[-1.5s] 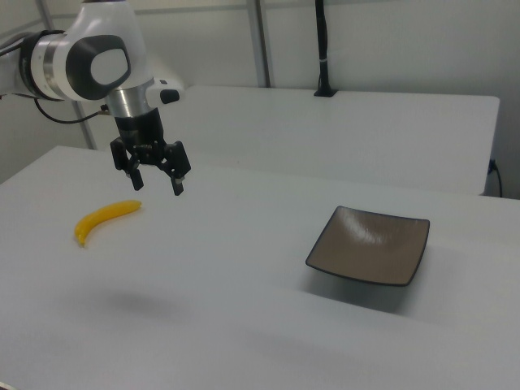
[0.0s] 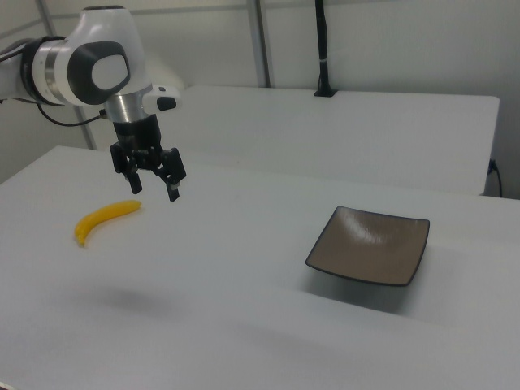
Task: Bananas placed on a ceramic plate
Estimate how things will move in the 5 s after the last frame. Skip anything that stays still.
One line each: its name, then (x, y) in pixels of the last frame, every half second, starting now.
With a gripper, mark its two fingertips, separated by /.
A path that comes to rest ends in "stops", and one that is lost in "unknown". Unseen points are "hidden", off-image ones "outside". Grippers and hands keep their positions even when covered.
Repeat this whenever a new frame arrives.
yellow banana: (102, 216) (102, 216) (102, 216) (102, 216) (102, 216) (103, 216) (106, 215) (110, 212) (120, 203) (162, 189) (203, 175)
gripper: (175, 199)/(141, 193) (174, 196)/(145, 186) (149, 196)/(125, 183) (127, 197)/(106, 183) (113, 205)/(93, 191) (114, 216)/(96, 201) (110, 222)/(100, 214) (110, 219)/(105, 215) (121, 211)/(115, 208) (154, 193)/(147, 192) (206, 182)/(197, 182)

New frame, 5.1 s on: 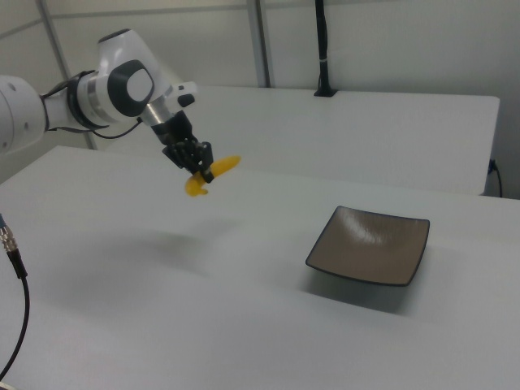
yellow banana: (209, 173) (256, 188) (304, 203) (349, 218) (353, 234) (357, 250) (349, 249) stops
gripper: (212, 182)/(204, 182) (272, 192)/(263, 191) (322, 199)/(312, 195) (351, 227)/(341, 222) (360, 227)/(330, 214) (325, 209)/(294, 195) (258, 189)/(225, 175) (215, 180)/(179, 169) (207, 186)/(171, 175) (188, 187)/(152, 177) (179, 186)/(143, 178)

